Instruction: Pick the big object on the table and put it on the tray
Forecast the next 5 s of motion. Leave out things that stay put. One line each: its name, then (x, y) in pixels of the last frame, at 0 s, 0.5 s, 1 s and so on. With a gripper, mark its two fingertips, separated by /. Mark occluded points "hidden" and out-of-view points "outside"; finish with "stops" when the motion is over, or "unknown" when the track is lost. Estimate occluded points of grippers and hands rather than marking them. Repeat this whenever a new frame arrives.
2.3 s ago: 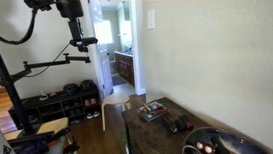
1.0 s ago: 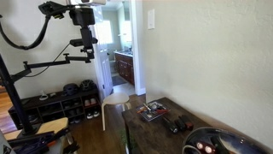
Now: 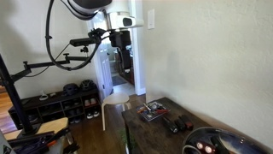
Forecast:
gripper: (128, 78)/(124, 72) (135, 80)/(130, 74) (135, 81)/(130, 75) (145, 92)/(139, 84) (154, 100)/(148, 91) (155, 104)/(153, 95) (155, 104)/(153, 95) (158, 112)/(159, 102) (162, 118)/(165, 108) (164, 122)/(170, 112) (165, 126)/(172, 116)

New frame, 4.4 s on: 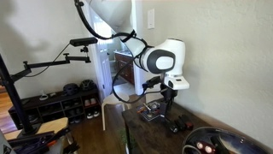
black flashlight: (170, 124) (170, 124) (170, 124) (170, 125) (171, 126) (171, 123) (174, 119) (182, 115) (198, 120) (211, 126) (220, 133)
gripper: (163, 121)/(169, 111) (166, 125)/(172, 116) (163, 128)/(171, 119) (163, 129)/(170, 122) (165, 128)/(168, 124) (165, 127)/(168, 123) (166, 121)/(169, 116) (175, 119)/(179, 115) (189, 124)/(193, 119) (201, 130)/(205, 124) (210, 138)/(214, 132)

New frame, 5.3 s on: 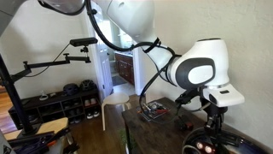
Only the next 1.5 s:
black flashlight: (224, 138) (226, 142) (230, 145) (232, 146)
gripper: (215, 142)/(218, 135) (218, 145)/(220, 138) (213, 142)/(218, 130) (203, 125)/(208, 112)

